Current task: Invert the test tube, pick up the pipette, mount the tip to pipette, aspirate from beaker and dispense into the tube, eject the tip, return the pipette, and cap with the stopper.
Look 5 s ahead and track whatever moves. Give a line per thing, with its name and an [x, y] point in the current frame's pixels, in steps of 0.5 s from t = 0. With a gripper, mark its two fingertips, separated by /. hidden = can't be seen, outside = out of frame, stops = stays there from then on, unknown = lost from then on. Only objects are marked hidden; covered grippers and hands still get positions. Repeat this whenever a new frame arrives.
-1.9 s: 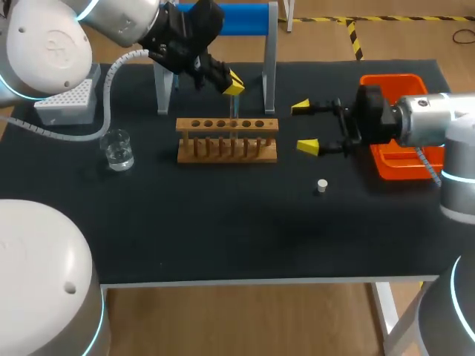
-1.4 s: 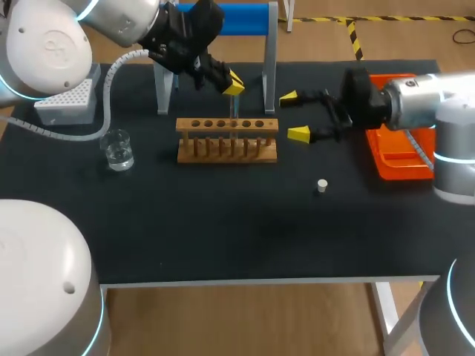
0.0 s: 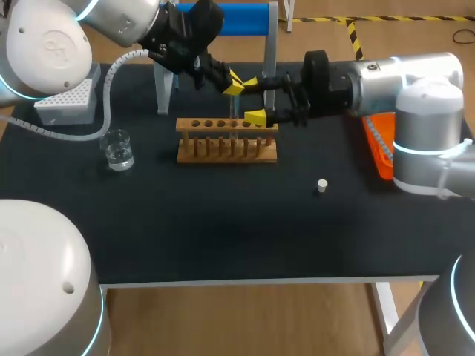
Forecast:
translucent blue pipette tip: [235, 101] [235, 101] [235, 101] [236, 100] [238, 99] [273, 115] [323, 135] [351, 147] [360, 153] [370, 160] [372, 161]
robot's left gripper: [242, 87]/[242, 89] [242, 87]/[242, 89] [242, 87]/[242, 89] [241, 87]/[242, 89] [241, 83]/[243, 93] [239, 74]/[246, 103] stops
robot's right gripper: [242, 115]/[236, 92] [229, 111]/[224, 89] [223, 106]/[219, 92] [221, 102]/[219, 97] [224, 103]/[224, 101] [255, 117]/[254, 115] [310, 135]/[310, 133] [351, 155]/[350, 153] [359, 161]/[358, 159] stops

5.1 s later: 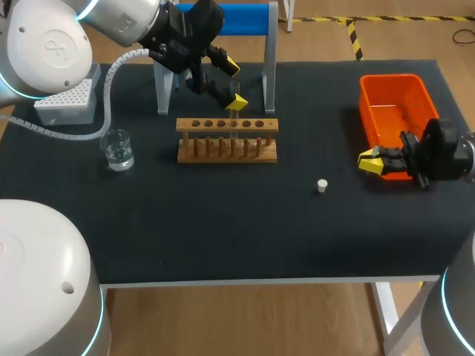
robot's left gripper: [239, 74]/[246, 103] [181, 72]/[195, 97] [140, 73]/[166, 92] [131, 70]/[163, 85] [133, 66]/[169, 76] [133, 57]/[171, 64] [138, 47]/[176, 53] [147, 41]/[185, 45] [155, 31]/[192, 35] [160, 31]/[196, 33] [159, 30]/[195, 32]

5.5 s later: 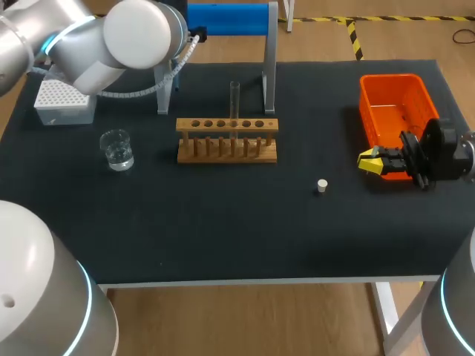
white and blue pipette: [173, 42] [173, 42] [173, 42] [173, 42] [173, 42] [173, 42] [173, 42] [173, 42] [173, 37] [172, 26] [171, 13]
robot's left gripper: [162, 29]/[198, 31] [161, 26]/[195, 28] [162, 23]/[189, 25] [161, 20]/[184, 22] [164, 19]/[180, 19] [164, 19]/[180, 20] [164, 20]/[180, 21] [165, 21]/[178, 22] [167, 22]/[176, 22] [166, 6]/[175, 7] outside

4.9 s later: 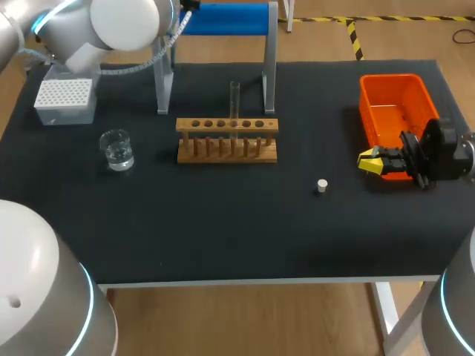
white and blue pipette: [171, 17] [172, 24] [170, 34] [172, 37] [182, 43] [193, 57] [208, 58] [229, 51] [253, 42] [266, 42] [268, 43]
robot's left gripper: outside outside [175, 12]/[184, 15] [169, 12]/[177, 15] [187, 15]/[192, 19] [198, 32]/[200, 38] [214, 37]/[217, 45] [236, 18]/[240, 26] [264, 12]/[268, 21] [275, 12]/[279, 21] [278, 14]/[281, 23]

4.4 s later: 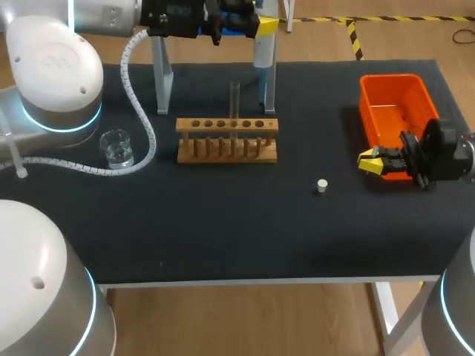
translucent blue pipette tip: [372, 161] [372, 161] [372, 161] [372, 161] [372, 161] [369, 161] [353, 159] [324, 153] [300, 145] [281, 139] [269, 135]
robot's right gripper: [357, 162]/[356, 160] [357, 162]/[356, 160] [357, 162]/[356, 160] [357, 162]/[356, 160] [357, 162]/[356, 160] [357, 162]/[356, 160] [340, 163]/[339, 160] [311, 156]/[311, 154] [286, 147]/[285, 145] [266, 142]/[265, 140] [253, 138]/[253, 135]

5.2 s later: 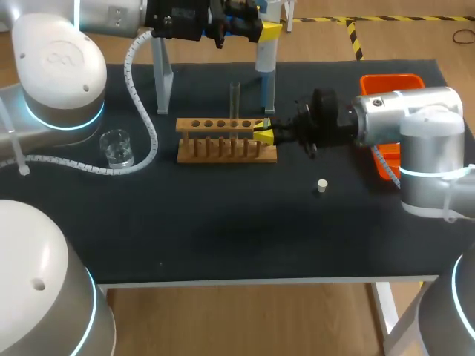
translucent blue pipette tip: [265, 133] [263, 131] [263, 129] [263, 129] [262, 127] [262, 126] [262, 125] [262, 124] [261, 122] stops
robot's right gripper: [251, 135]/[250, 133] [249, 131]/[248, 129] [247, 132]/[247, 130] [248, 130]/[247, 128] [247, 129]/[246, 127] [246, 127]/[246, 125] [246, 126]/[246, 123] [246, 125]/[245, 123] [245, 123]/[245, 121] stops

